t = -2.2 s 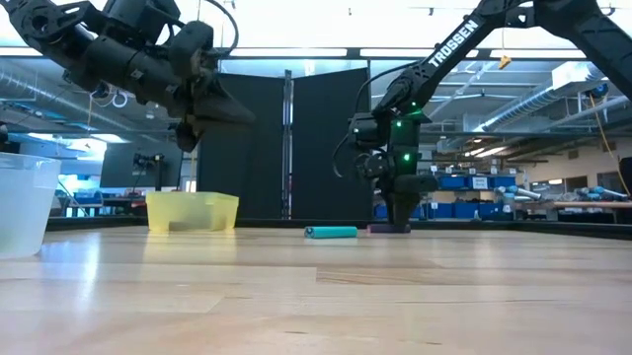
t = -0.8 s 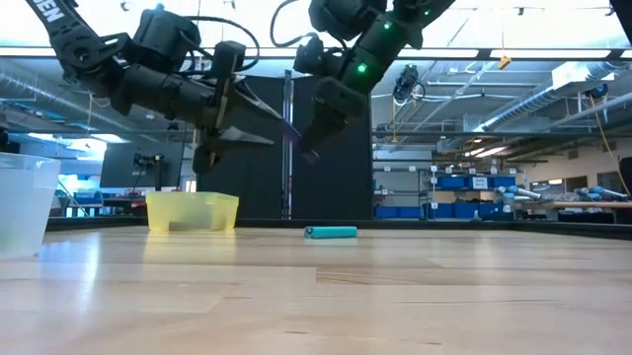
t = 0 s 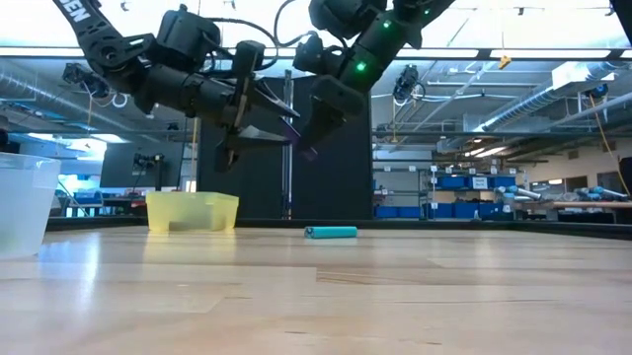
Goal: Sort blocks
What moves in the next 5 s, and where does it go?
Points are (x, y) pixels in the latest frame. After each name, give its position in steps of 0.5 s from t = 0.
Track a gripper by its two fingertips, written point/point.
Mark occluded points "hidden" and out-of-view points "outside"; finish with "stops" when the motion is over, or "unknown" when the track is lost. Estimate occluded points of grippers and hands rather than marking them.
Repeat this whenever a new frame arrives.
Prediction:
purple block: (298, 139) (301, 145) (284, 143) (254, 150) (210, 184) (199, 209) (198, 218) stops
robot's left gripper: (291, 141)/(299, 116) (294, 145)/(299, 130) (293, 137)/(295, 131) (254, 148)/(257, 146) (202, 176)/(206, 177) (199, 205)/(203, 207) (194, 200)/(204, 203) (212, 178)/(217, 180) (246, 141)/(246, 141) (241, 135)/(241, 135) (240, 141)/(240, 140)
robot's right gripper: (301, 147)/(302, 145) (305, 150)/(306, 148) (311, 150)/(315, 143) (332, 120)/(335, 115) (345, 146)/(346, 146) (347, 152)/(347, 151) (347, 153)/(348, 152) (346, 164)/(346, 163) (329, 172)/(329, 172) (330, 180)/(326, 181) (340, 220)/(329, 216)

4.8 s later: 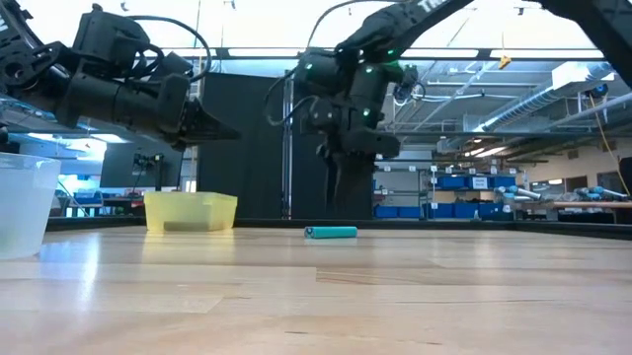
teal block: (331, 232) (331, 232) (334, 233) (364, 198) (400, 154) (512, 110) hidden hidden hidden hidden hidden
robot's right gripper: (335, 205)/(328, 203) (342, 230)/(327, 226) (349, 242)/(339, 240) (351, 210)/(344, 210) (405, 159)/(400, 164) (560, 98)/(555, 109) outside outside outside outside (555, 106)/(554, 107)

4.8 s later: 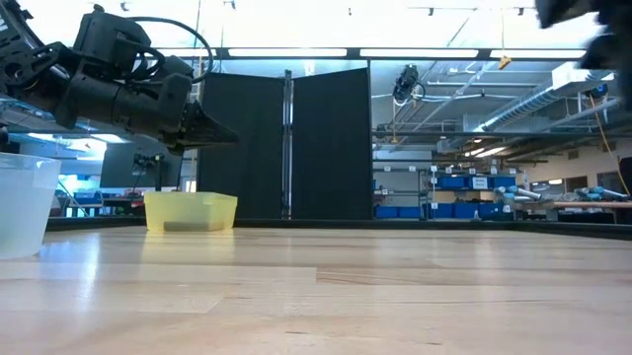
robot's left gripper: (240, 140)/(240, 140) (240, 139)/(240, 139) (240, 139)/(240, 139) (241, 135)/(241, 134) (242, 123)/(242, 122) (221, 107)/(221, 107) (188, 105)/(188, 104) (177, 116)/(176, 115) (180, 137)/(180, 136) (179, 141)/(179, 140) (183, 137)/(183, 136)
robot's right gripper: outside (449, 89)/(448, 89) (376, 92)/(376, 92) (405, 108)/(405, 108) (451, 100)/(451, 100) (465, 96)/(465, 96) (465, 102)/(465, 102) (464, 109)/(464, 109) (468, 128)/(468, 128) (485, 129)/(485, 129) (484, 144)/(485, 145)

